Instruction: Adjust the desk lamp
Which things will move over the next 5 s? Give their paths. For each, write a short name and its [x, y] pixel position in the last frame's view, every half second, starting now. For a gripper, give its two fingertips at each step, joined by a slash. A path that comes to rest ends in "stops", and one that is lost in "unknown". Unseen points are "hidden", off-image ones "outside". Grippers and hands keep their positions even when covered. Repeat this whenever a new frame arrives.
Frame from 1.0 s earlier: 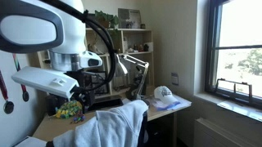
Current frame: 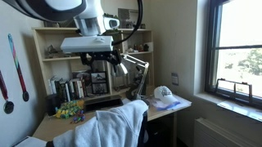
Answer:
gripper: [116, 71]/[96, 72] [131, 56]/[113, 57] [135, 52]/[119, 53] [134, 56]/[121, 57] [133, 57]/[121, 58] [131, 56]/[120, 57] [133, 55]/[123, 57] [132, 56]/[122, 57] [129, 56]/[119, 57] [127, 57]/[122, 58] [126, 57]/[124, 58]

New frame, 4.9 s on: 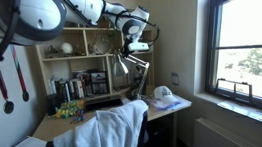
gripper: [126, 57]/[123, 58] [126, 57]/[124, 58] [128, 57]/[125, 57] [129, 56]/[127, 57] [130, 55]/[129, 56] [132, 54]/[130, 56] [132, 54]/[131, 56] [133, 54]/[131, 57] [138, 53]/[131, 60] [139, 50]/[129, 56] [137, 45]/[125, 49]

